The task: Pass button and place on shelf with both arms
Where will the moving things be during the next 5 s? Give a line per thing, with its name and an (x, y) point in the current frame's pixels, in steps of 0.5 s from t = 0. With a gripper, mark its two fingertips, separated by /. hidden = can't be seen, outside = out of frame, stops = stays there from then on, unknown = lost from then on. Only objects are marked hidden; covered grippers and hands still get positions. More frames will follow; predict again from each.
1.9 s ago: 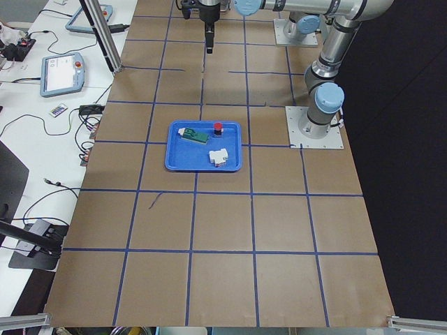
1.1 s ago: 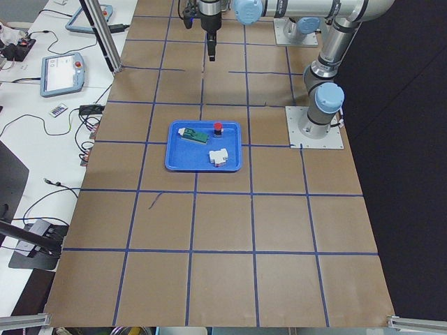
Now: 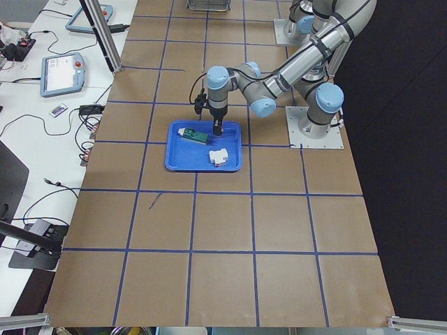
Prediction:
robot's left gripper: (218, 135)/(221, 119) (217, 136)/(220, 120) (217, 134)/(219, 123) (215, 128)/(216, 122) (217, 109)/(218, 102) (225, 61)/(225, 53) (224, 21)/(224, 12) (227, 7)/outside (231, 1)/outside (231, 0)/outside (227, 0)/outside

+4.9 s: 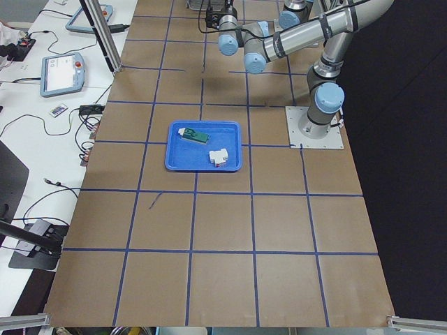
robot's left gripper: (229, 0)/outside (224, 0)/outside outside outside outside outside outside outside (223, 1)/outside (214, 13)/outside (204, 50)/(200, 29)

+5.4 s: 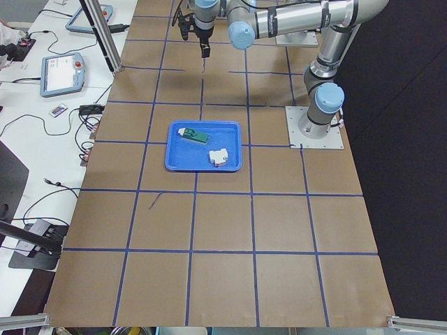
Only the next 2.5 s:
robot's left gripper: (204, 58)/(199, 39) (206, 54)/(203, 41) (210, 53)/(208, 40) stops

